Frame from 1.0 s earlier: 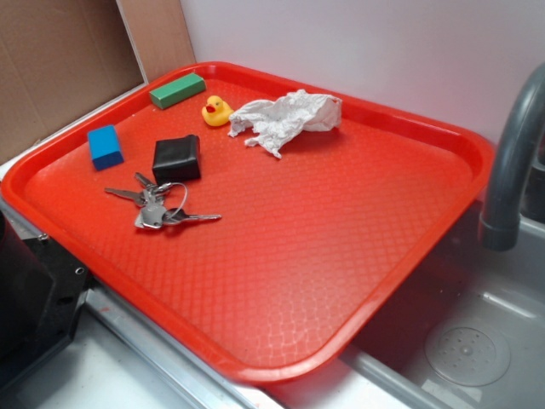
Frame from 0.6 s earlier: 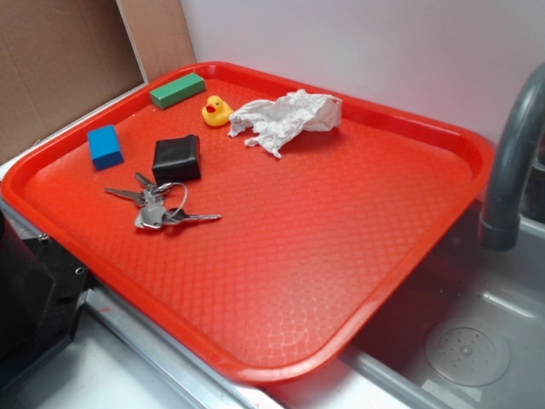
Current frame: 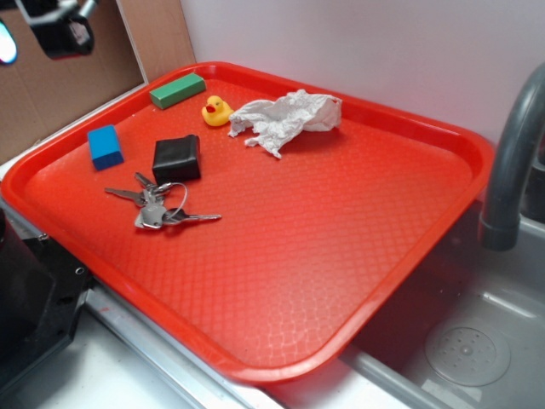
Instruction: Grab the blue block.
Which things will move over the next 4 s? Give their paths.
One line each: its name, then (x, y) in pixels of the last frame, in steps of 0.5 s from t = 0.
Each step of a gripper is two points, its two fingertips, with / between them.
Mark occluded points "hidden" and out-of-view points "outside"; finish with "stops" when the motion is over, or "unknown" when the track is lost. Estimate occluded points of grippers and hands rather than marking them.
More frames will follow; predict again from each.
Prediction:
blue block: (105, 147) (105, 147) (105, 147) (105, 147) (107, 145) (111, 140) (117, 134) stops
robot gripper: (2, 61)/(70, 54) (31, 101)/(99, 92) (41, 114)/(109, 108) (55, 125)/(124, 114) (74, 142)/(142, 124) (88, 143)/(153, 127) (90, 142)/(154, 128) (86, 149)/(145, 137) (84, 150)/(140, 138)

